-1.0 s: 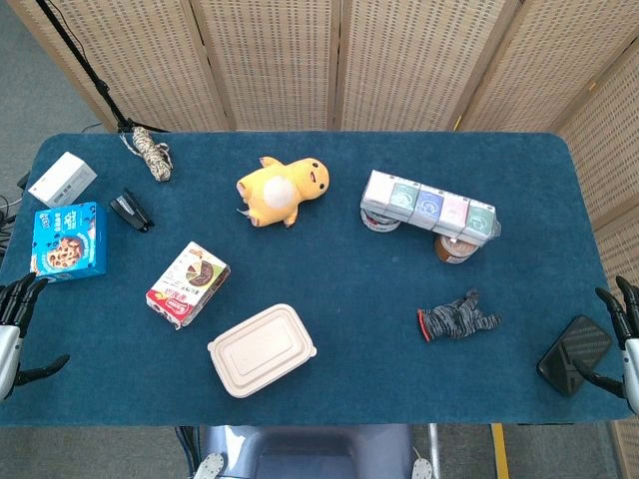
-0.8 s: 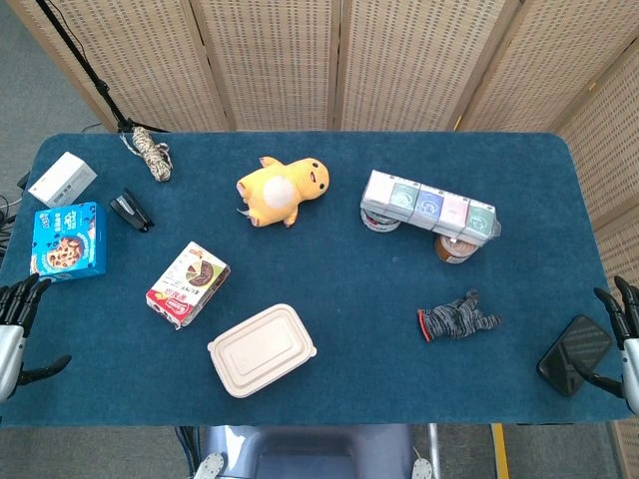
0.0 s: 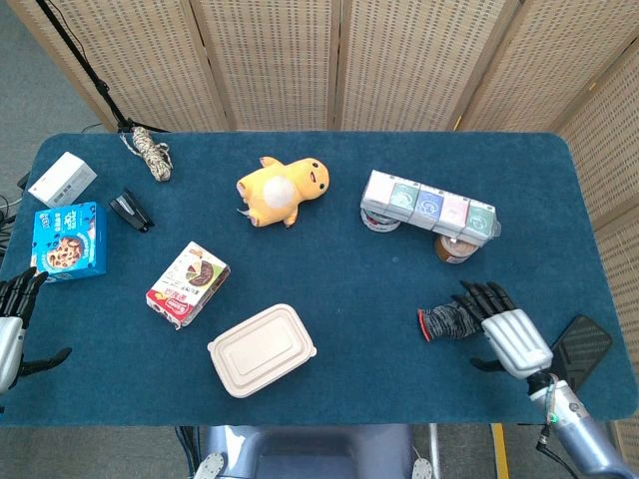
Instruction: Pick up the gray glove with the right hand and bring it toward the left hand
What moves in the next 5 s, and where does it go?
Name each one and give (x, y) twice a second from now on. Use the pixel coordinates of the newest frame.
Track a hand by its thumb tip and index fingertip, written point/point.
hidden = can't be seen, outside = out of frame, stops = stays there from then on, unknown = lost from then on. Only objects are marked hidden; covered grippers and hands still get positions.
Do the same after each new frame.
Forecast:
gray knit glove with red cuff: (456, 318) (456, 318) (453, 319) (451, 319) (439, 313) (393, 291) (357, 285) (343, 286) stops
left robot hand: (71, 349)/(48, 272) (68, 349)/(44, 273) (72, 352)/(49, 276) (75, 351)/(51, 275) (94, 346)/(84, 270) (157, 339)/(185, 272) (201, 347)/(246, 288) (237, 352)/(285, 297) (258, 350)/(304, 295) (272, 351)/(310, 297) (270, 348)/(310, 293)
right robot hand: (470, 361)/(452, 296) (439, 351)/(412, 296) (448, 344)/(424, 299) (446, 337)/(436, 306) (434, 331)/(423, 299) (389, 309)/(378, 275) (352, 303)/(343, 269) (339, 305)/(330, 270) stops

